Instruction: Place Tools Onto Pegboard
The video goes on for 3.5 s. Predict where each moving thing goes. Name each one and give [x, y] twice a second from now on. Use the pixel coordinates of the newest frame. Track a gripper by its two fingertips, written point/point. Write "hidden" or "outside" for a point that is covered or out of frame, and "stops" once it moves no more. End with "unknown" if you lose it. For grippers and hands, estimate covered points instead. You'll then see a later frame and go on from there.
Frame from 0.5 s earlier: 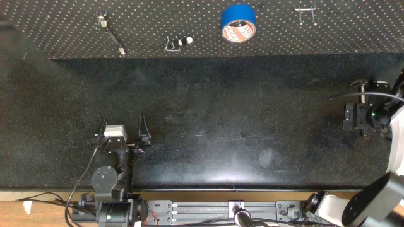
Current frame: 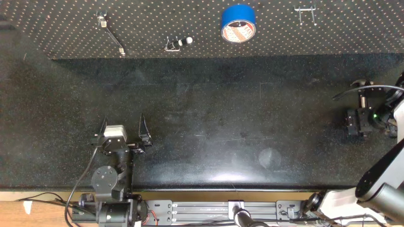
claw hammer with black grip: [364, 109] [348, 90] [332, 71] [317, 53] [306, 39] [303, 28] stops
right gripper: [359, 117]/[367, 116] [344, 99]/[351, 98] [329, 81]/[336, 80] [314, 66]/[320, 65] [297, 68]/[315, 63] [286, 93]/[323, 84] [288, 118]/[325, 110] [291, 115]/[329, 107]

